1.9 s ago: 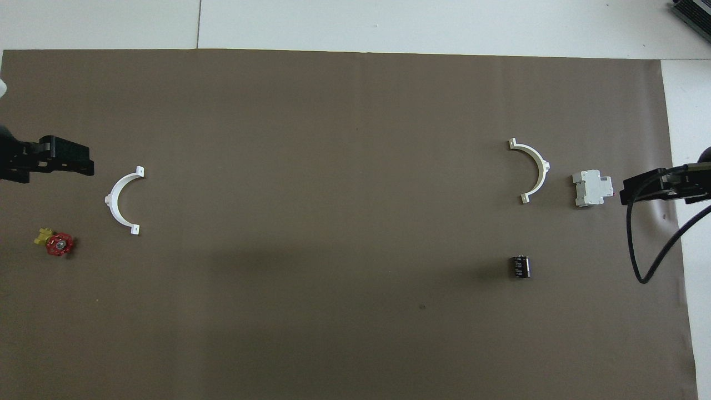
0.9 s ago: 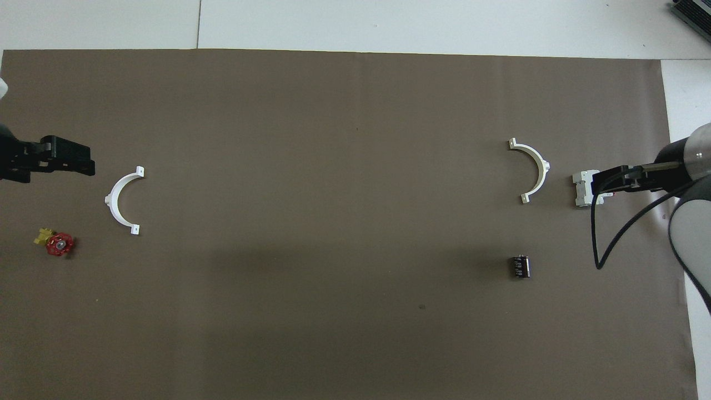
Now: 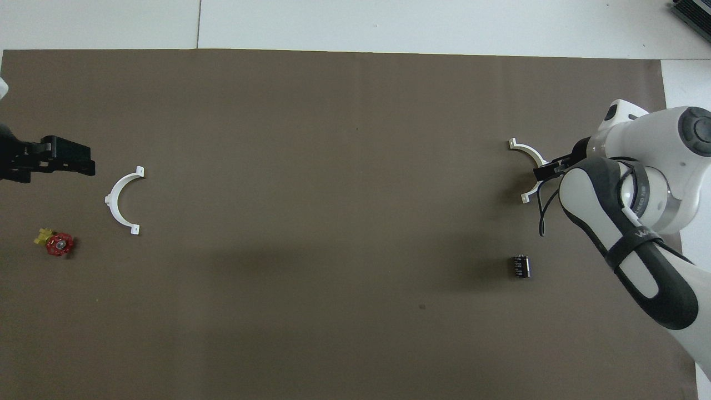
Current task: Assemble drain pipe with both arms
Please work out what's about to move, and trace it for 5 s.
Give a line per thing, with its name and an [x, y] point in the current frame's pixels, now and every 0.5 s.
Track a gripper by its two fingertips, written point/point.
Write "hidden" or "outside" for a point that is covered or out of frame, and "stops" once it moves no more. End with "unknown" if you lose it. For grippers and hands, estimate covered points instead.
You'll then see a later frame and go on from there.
white half-ring pipe clamp: [530, 171] [530, 171] [531, 174] [500, 168] [465, 164] [397, 188] [363, 203] [358, 205] [350, 211] stops
robot's right gripper: [573, 156]/[538, 171] [565, 162]/[535, 177] [552, 163]/[541, 169] [539, 157]/[532, 159] [477, 163]/[468, 164] [404, 195]/[396, 194] [379, 208]/[370, 207] [370, 213]/[361, 212] [370, 213]/[358, 212] [393, 199]/[353, 193] [508, 169]/[459, 166]

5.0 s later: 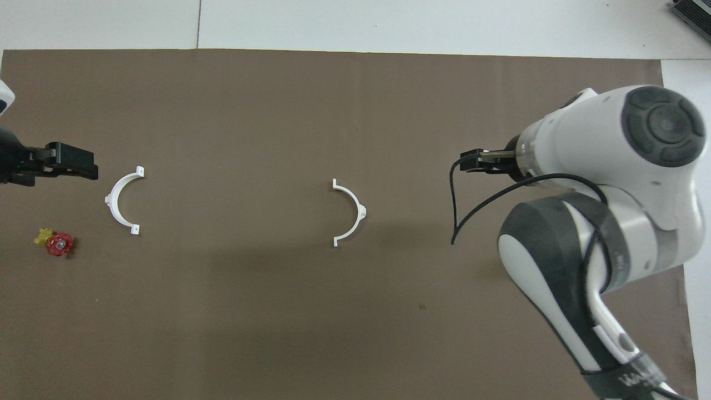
white half-ring pipe clamp: [124, 200] [124, 200] [124, 200] [124, 200] [124, 200] [124, 200] [124, 200] [124, 200] [131, 196] [131, 188] [183, 179]
robot's left gripper: [90, 171]/[29, 178] [92, 178]/[36, 184] [115, 198]/[67, 204] [119, 210]/[76, 218] [130, 201]/[92, 217] [118, 203]/[82, 222] [125, 199]/[93, 224] [122, 206]/[109, 216] [122, 208]/[120, 210] [118, 196]/[115, 198] [178, 194]/[175, 196]
robot's right gripper: [521, 168]/[472, 166] [629, 188]/[574, 184] [660, 199]/[605, 193] [685, 191]/[627, 188] [702, 192]/[641, 194] stops

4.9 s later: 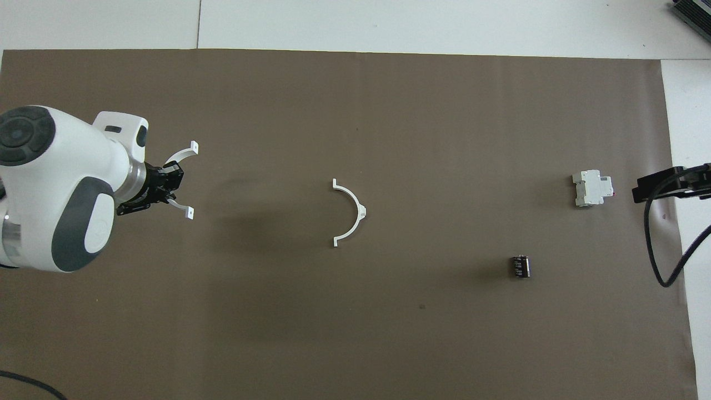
white half-ring pipe clamp: [178, 180] [209, 176] [260, 189] [279, 203] [306, 212] [311, 215] [313, 215] stops
robot's left gripper: [163, 193]/[160, 195] [212, 190]/[209, 192] [267, 201]/[264, 203] [275, 219]/[272, 221] [302, 224]/[300, 226] [309, 226]/[307, 228] stops

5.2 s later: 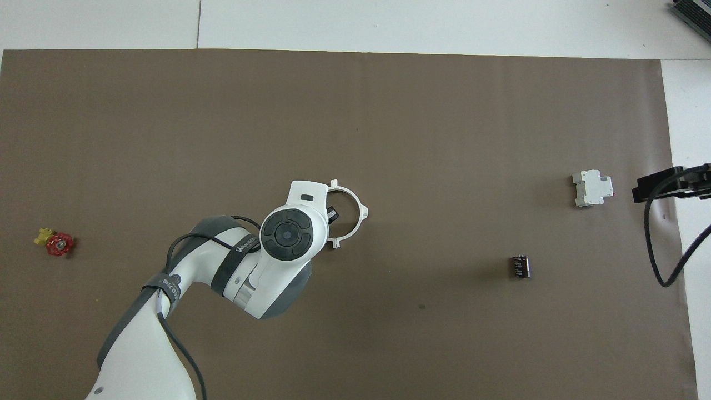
robot's left gripper: [316, 226]/[314, 228] [317, 226]/[314, 228] [317, 226]/[315, 228] [325, 219]/[304, 235] [328, 216]/[298, 239] [327, 209]/[296, 233] [303, 193]/[268, 220] [194, 178]/[143, 202] [82, 191]/[20, 206] [35, 199]/outside [66, 195]/outside

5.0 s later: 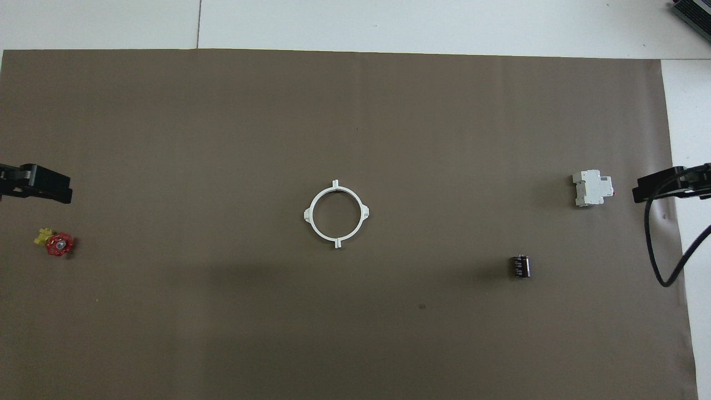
robot's left gripper: [78, 195]/[13, 191] [80, 208]/[21, 195] [82, 196]/[22, 190] [85, 172]/[24, 168] [95, 170]/[37, 167] [102, 170]/[44, 166] [105, 170]/[48, 166] [105, 170]/[48, 166] [106, 170]/[49, 167] [114, 170]/[57, 167] [116, 169]/[58, 166]

